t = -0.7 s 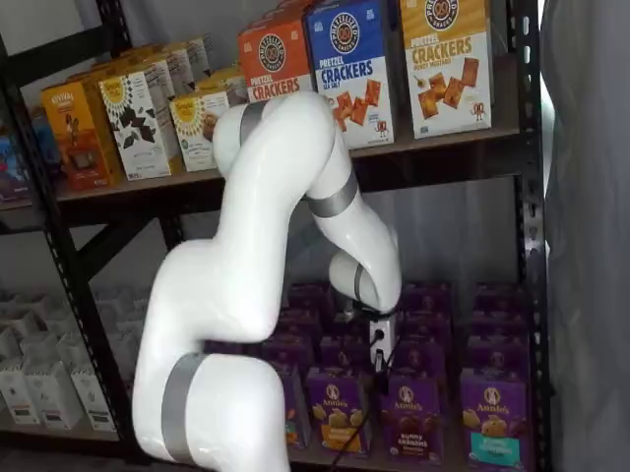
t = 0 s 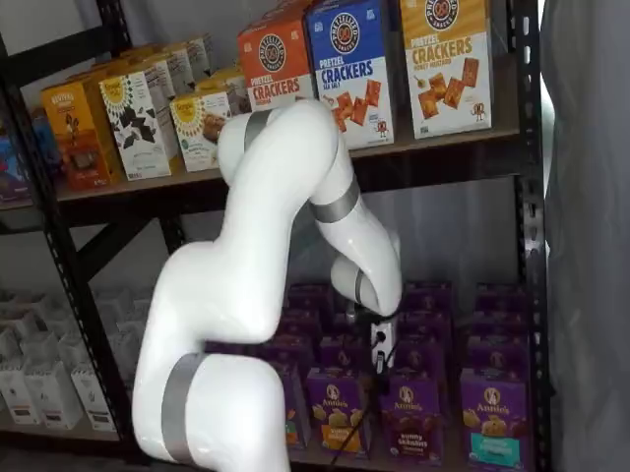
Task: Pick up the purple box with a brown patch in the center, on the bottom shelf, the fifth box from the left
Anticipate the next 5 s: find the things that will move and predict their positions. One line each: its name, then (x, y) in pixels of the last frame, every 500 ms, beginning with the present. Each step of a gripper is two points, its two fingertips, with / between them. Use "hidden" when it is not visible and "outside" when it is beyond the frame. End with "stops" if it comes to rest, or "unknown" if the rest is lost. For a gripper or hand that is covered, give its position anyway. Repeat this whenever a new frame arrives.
purple chocolate Bunny Grahams box: (411, 418) (411, 418) (411, 418) (411, 418) (411, 418) (411, 418) (411, 418) (411, 418) (410, 419) (402, 426) (392, 433)
gripper: (382, 390)/(388, 357) (394, 394)/(398, 360) (397, 403)/(401, 371) (398, 407)/(402, 373) (399, 404)/(401, 378) (398, 403)/(401, 382) (399, 402)/(400, 384) (400, 399)/(401, 387) (399, 399)/(400, 388) (391, 406)/(392, 395) (381, 413)/(383, 401)

